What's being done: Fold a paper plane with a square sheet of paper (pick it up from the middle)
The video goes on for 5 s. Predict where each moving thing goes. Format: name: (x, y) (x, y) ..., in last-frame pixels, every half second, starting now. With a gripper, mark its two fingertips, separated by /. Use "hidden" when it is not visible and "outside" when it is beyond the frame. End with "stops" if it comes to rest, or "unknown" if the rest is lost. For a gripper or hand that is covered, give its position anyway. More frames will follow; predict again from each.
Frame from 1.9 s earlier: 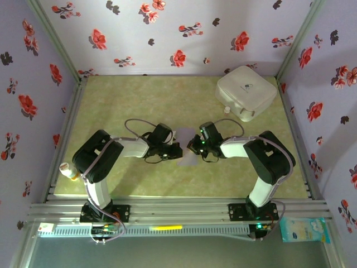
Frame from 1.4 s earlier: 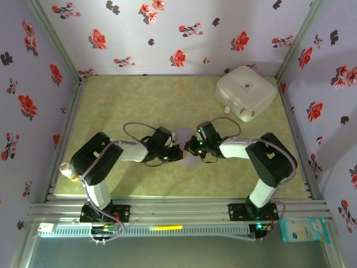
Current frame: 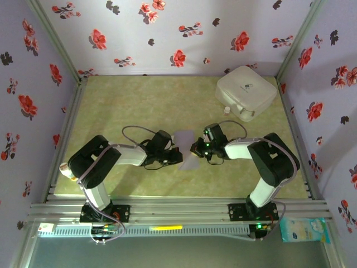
robot's left gripper: (183, 160)/(183, 160) (187, 154)/(187, 154) (191, 156)/(191, 156) (189, 160)/(189, 160) (182, 167)/(182, 167) (179, 167)/(179, 167) (183, 159)/(183, 159) (183, 161)/(183, 161) (183, 161)/(183, 161) (183, 161)/(183, 161) (185, 149)/(187, 149)
robot's right gripper: (192, 150)/(192, 151) (192, 150)/(192, 150) (192, 150)/(192, 150) (193, 150)/(193, 150) (193, 150)/(193, 150) (193, 150)/(193, 150) (193, 150)/(193, 150) (189, 150)/(189, 150) (189, 153)/(189, 153) (198, 145)/(198, 145) (201, 143)/(203, 144)

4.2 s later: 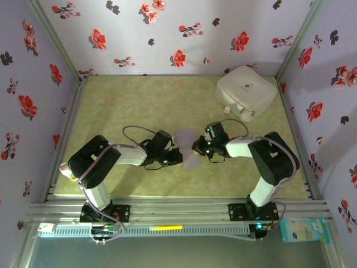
robot's left gripper: (183, 161)/(183, 161) (182, 161)/(182, 161) (186, 144)/(187, 144) (183, 148)/(184, 148) (181, 155)/(181, 155) stops
robot's right gripper: (193, 149)/(193, 149) (200, 143)/(200, 143) (202, 144)/(205, 147) (196, 150)/(200, 153) (194, 155)/(198, 158) (194, 160)/(198, 163) (189, 155)/(194, 159) (189, 146)/(194, 150) (191, 148)/(196, 153) (192, 145)/(195, 149) (193, 147)/(194, 149)

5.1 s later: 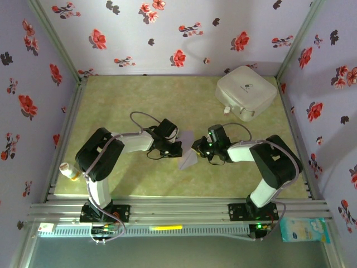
lavender folded paper: (187, 149) (196, 146) (205, 143) (210, 145) (190, 152) (182, 152) stops
robot's left gripper: (181, 155)/(181, 155) (178, 153)/(180, 153) (158, 139)/(165, 139) (133, 142)/(148, 137) (123, 144)/(137, 137) (136, 144)/(147, 138) (158, 148)/(163, 146) (166, 153)/(170, 150) (167, 154)/(173, 151) (170, 155)/(174, 152) (172, 156)/(175, 154)
robot's right gripper: (192, 147)/(194, 149) (193, 148)/(193, 148) (201, 133)/(201, 133) (209, 136)/(209, 136) (180, 150)/(181, 149) (174, 144)/(182, 144) (190, 150)/(190, 150) (191, 151)/(191, 151) (193, 154)/(193, 154) stops

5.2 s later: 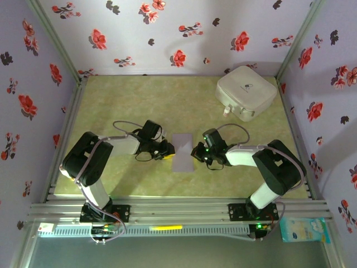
robot's right gripper: (193, 154)/(193, 154) (193, 154)/(193, 154) (193, 154)/(193, 154) (191, 152)/(194, 154) (180, 154)/(188, 153) (169, 175)/(177, 165) (170, 170)/(176, 163) (174, 168)/(177, 164) (176, 166)/(177, 165) stops

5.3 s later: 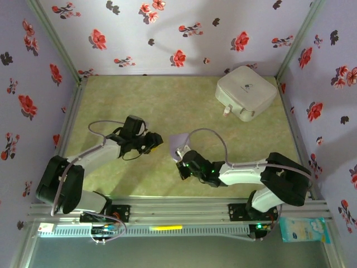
robot's left gripper: (158, 146)/(163, 142) (163, 139)/(165, 137) (177, 137)/(178, 137) (177, 145)/(178, 145) stops
robot's right gripper: (179, 163)/(179, 163) (177, 163)/(177, 163) (175, 163)/(175, 163) (175, 163)/(175, 163) (180, 158)/(180, 158) (183, 156)/(183, 156) stops

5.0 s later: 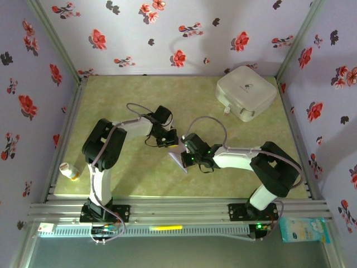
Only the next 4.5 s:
robot's left gripper: (176, 145)/(177, 145) (176, 145)/(177, 145) (176, 145)/(177, 145) (177, 143)/(178, 143) (173, 138)/(173, 138) (176, 149)/(176, 149) (178, 152)/(178, 152) (178, 155)/(178, 155) stops

